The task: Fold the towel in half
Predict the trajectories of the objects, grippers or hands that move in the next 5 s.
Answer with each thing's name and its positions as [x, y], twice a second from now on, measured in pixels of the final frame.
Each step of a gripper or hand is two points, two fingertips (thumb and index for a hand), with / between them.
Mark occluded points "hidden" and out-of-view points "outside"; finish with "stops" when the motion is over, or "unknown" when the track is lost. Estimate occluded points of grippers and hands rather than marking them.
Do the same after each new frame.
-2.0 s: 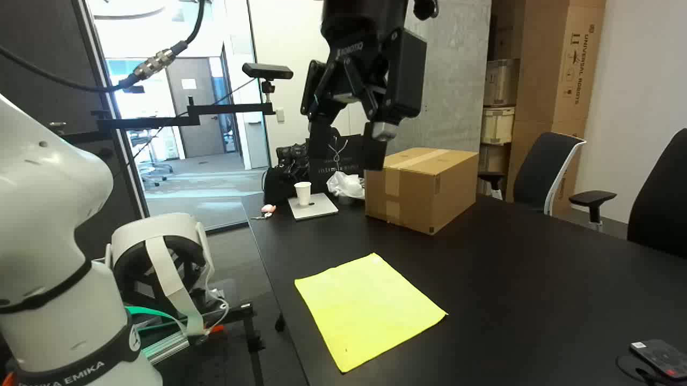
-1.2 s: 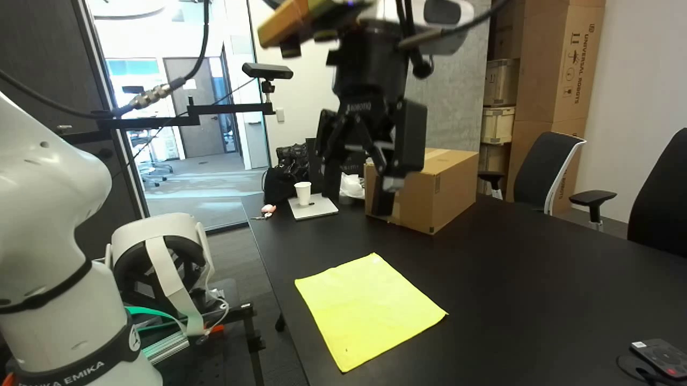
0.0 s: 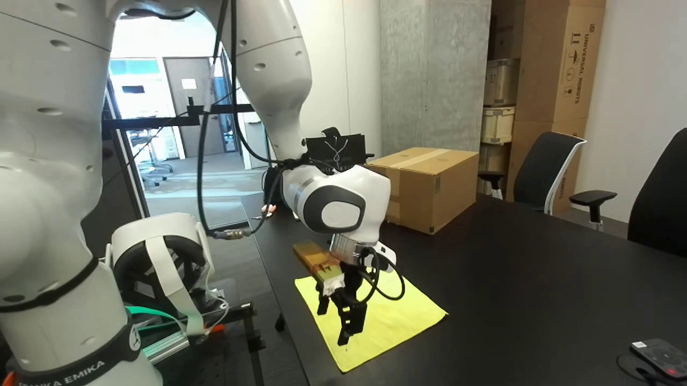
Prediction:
gripper: [343, 343]/[322, 316] [350, 358]/[332, 331] [359, 365]/[342, 337] [368, 367]/[350, 340] [366, 366]/[349, 339] [363, 363]/[349, 342] [353, 356]/[350, 351] [350, 350]/[350, 350] [368, 333]/[368, 333] [390, 317]/[390, 317] [413, 305]/[408, 299]

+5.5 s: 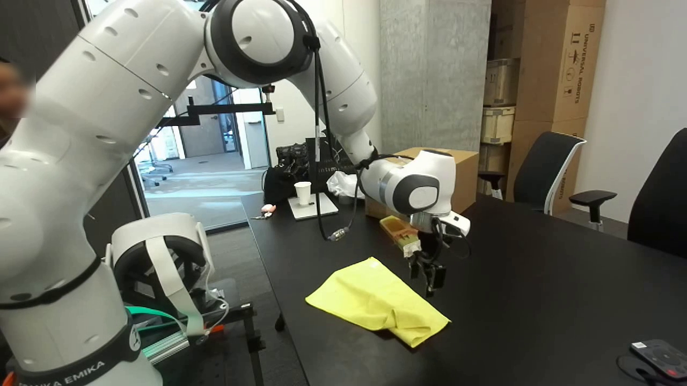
yellow towel: [378, 302] [378, 302] [378, 302] [378, 302] [379, 302] [380, 302] [382, 303] [386, 303] [391, 303] stops
human hand: outside outside outside outside outside outside outside outside outside [133, 147]/[141, 149] [147, 152]/[154, 154]
gripper: [429, 297]/[414, 280] [376, 309]/[361, 289] [346, 308]/[331, 290] [333, 315]/[317, 297] [335, 314]/[318, 298] [337, 313]/[320, 299] [336, 315]/[329, 309] [339, 307]/[337, 306] [349, 294]/[347, 293] [363, 261]/[360, 260] [364, 262]/[361, 262]

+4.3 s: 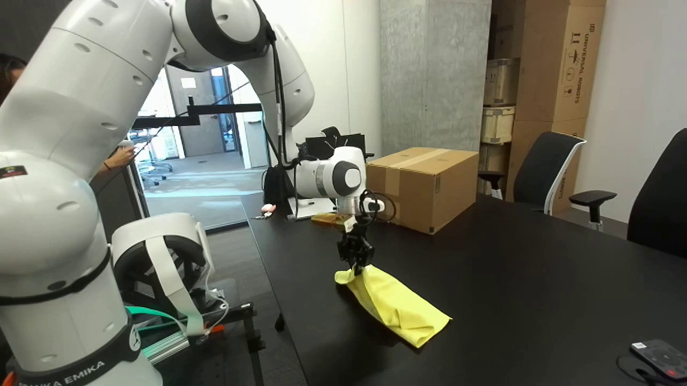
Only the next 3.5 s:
human hand: [127, 145]/[134, 147] [141, 150]/[148, 152] [155, 155]/[161, 157] outside outside outside outside outside
gripper: [359, 276]/[356, 275] [363, 256]/[361, 256] [368, 267]/[365, 266] [382, 248]/[369, 247] [398, 248]/[375, 247] [378, 254]/[357, 248] [344, 255]/[327, 245] [333, 250]/[312, 239]

